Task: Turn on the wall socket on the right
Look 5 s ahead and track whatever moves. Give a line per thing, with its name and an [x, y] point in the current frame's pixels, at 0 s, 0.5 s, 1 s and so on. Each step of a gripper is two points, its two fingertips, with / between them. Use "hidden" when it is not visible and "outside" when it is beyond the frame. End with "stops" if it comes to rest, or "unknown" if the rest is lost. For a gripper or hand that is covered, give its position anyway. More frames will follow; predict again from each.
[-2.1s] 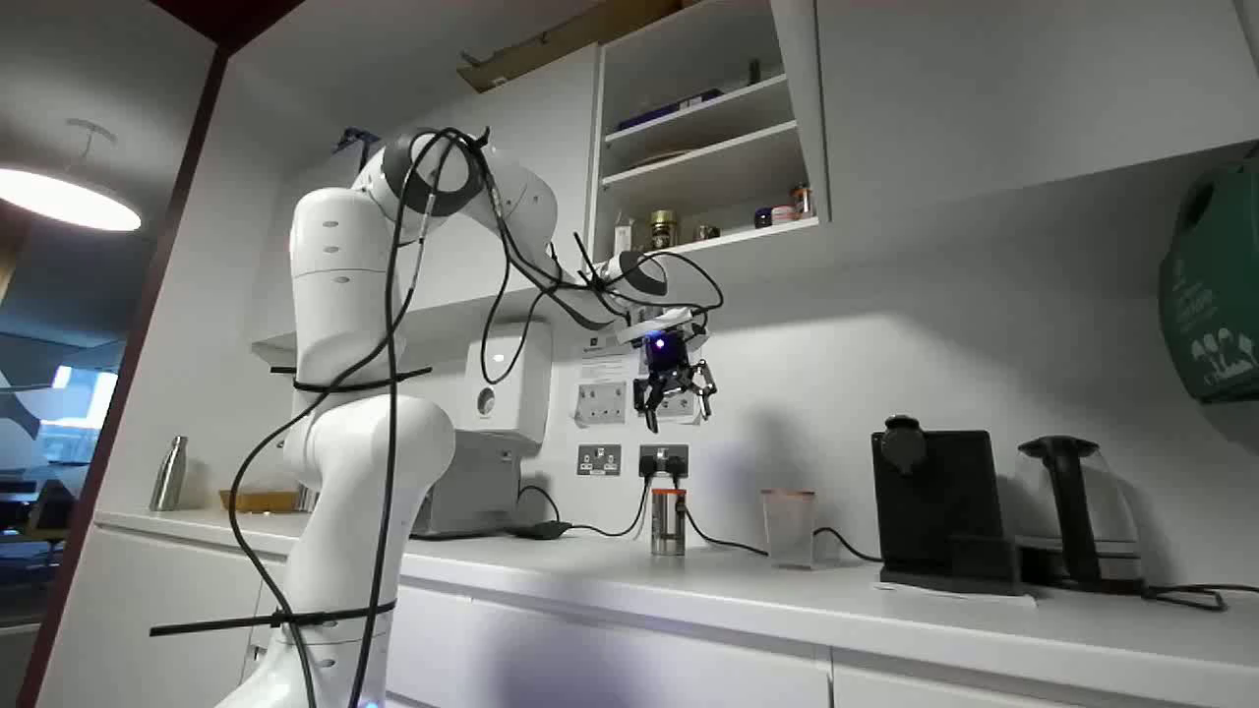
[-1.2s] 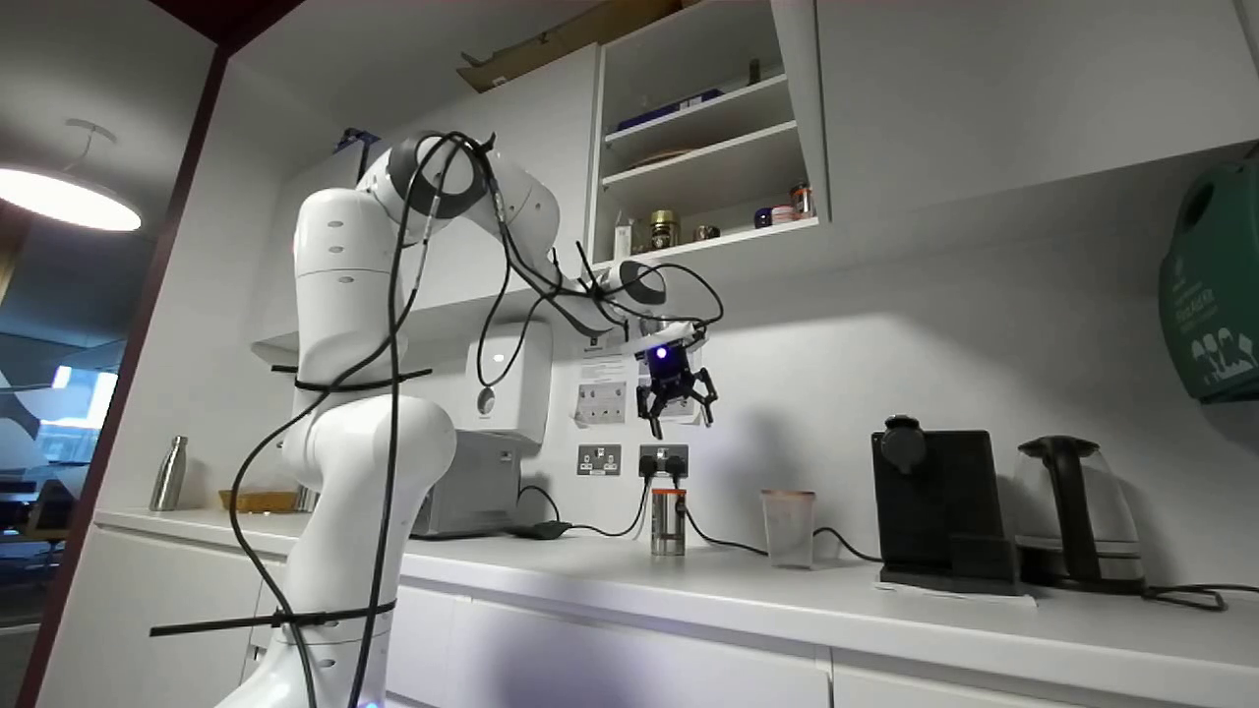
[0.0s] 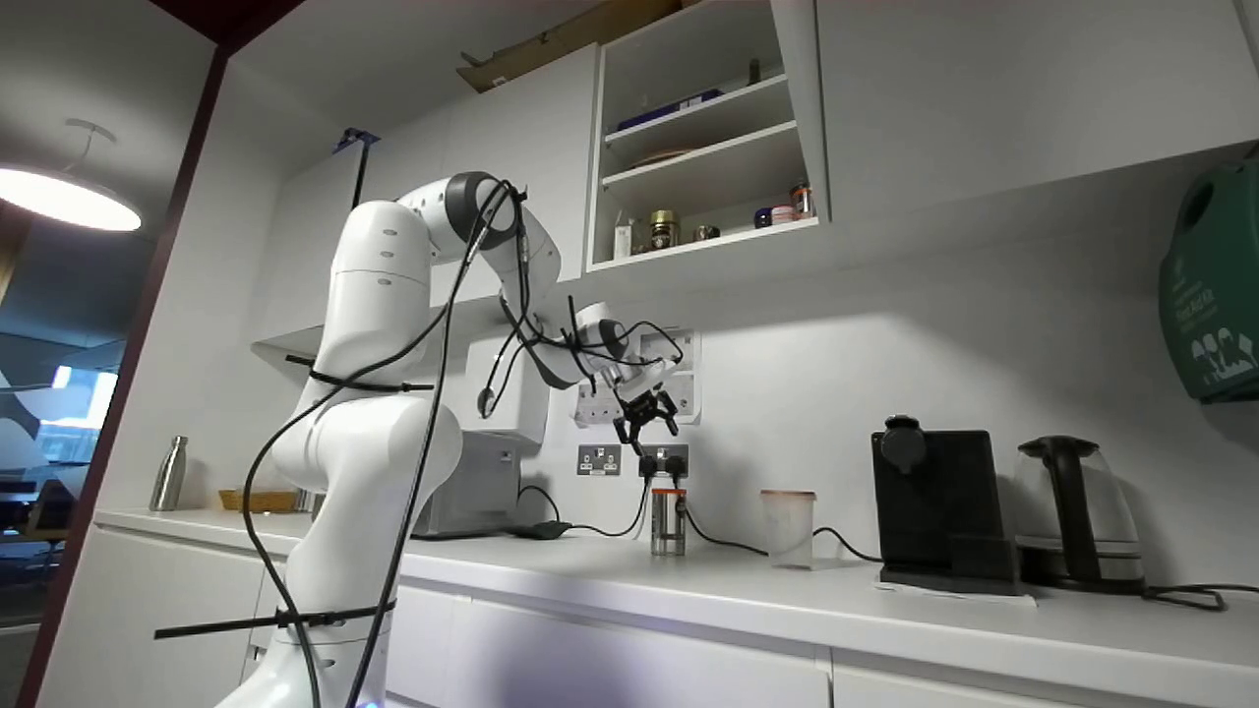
gripper: [675, 436]/[646, 456] [672, 437]/[645, 457] [677, 431]/[656, 455] [662, 440]/[654, 467] [648, 421]/[645, 451] [657, 438]/[650, 470] [656, 418]/[660, 452] [658, 423]/[658, 457] [658, 423]/[658, 457] [655, 427]/[657, 461] [649, 453]/[657, 487]

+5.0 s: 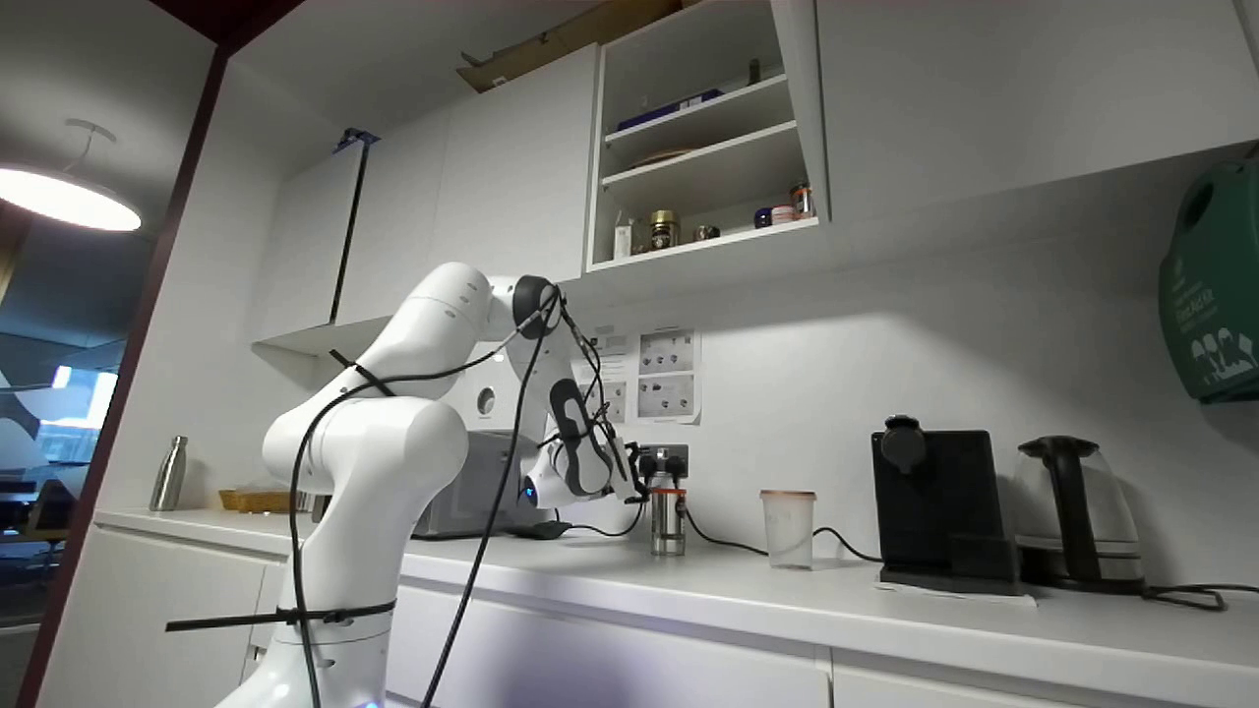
gripper: [649, 453]/[657, 487] [643, 454]/[659, 484] [629, 440]/[651, 465] [633, 452]/[649, 482] [643, 442]/[654, 462] stops

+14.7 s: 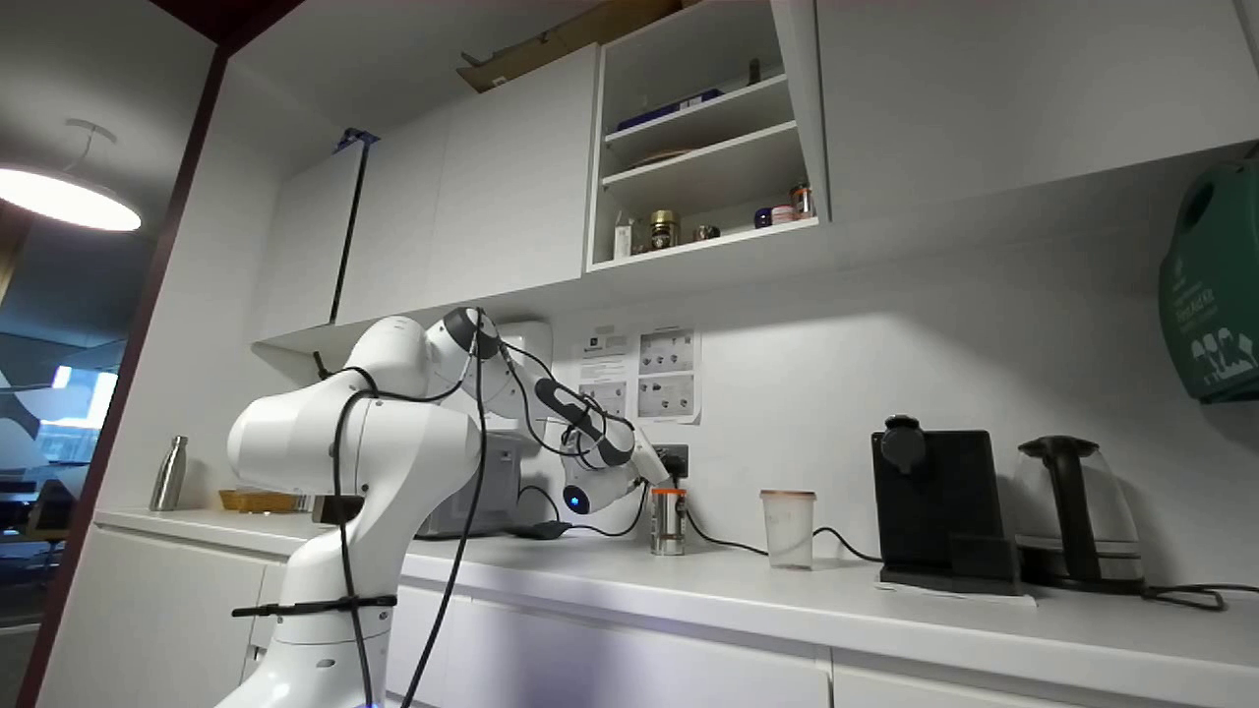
gripper: [663, 454]/[663, 454] [663, 454]/[663, 454] [662, 454]/[662, 454] [656, 455]/[656, 456] [656, 454]/[656, 454] [657, 453]/[657, 454] [656, 454]/[656, 454] [656, 454]/[657, 455] [656, 454]/[657, 455] [651, 448]/[651, 448] [642, 440]/[642, 440]

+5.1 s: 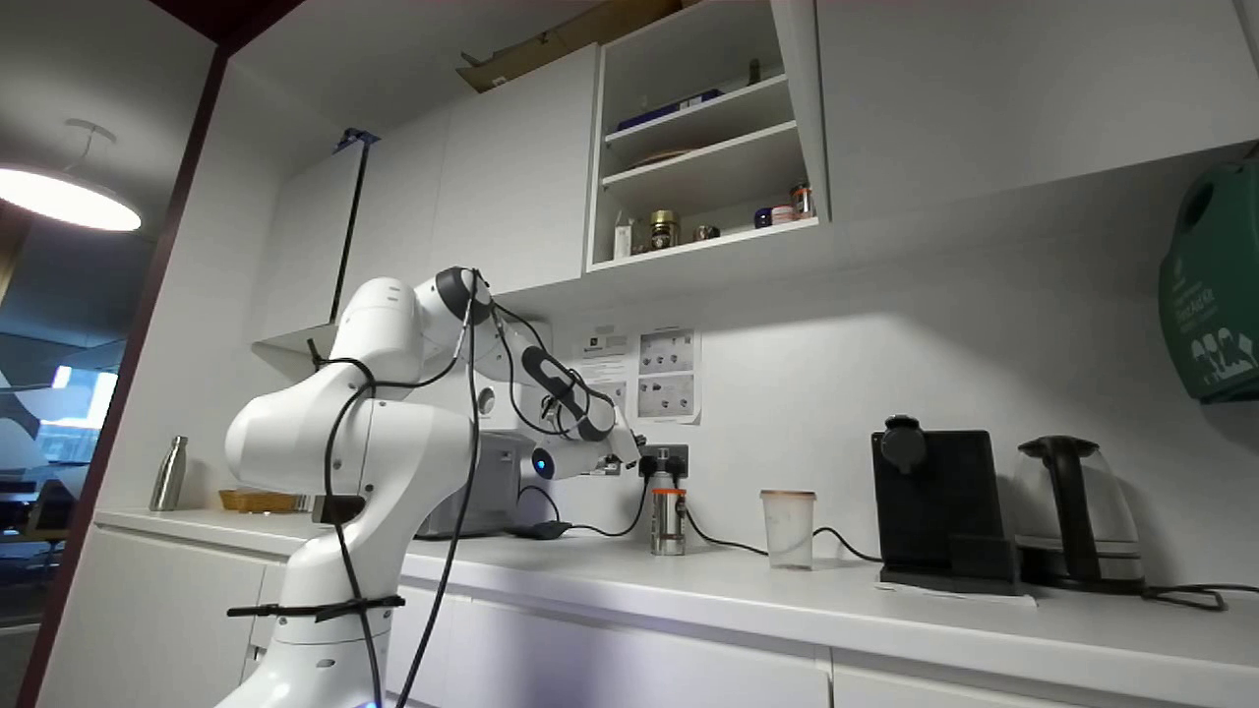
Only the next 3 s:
gripper: [643, 441]/[643, 441] [648, 457]/[648, 457] [644, 469]/[645, 478] [649, 473]/[647, 497] [651, 476]/[644, 509] [644, 479]/[627, 510] [642, 493]/[617, 519]

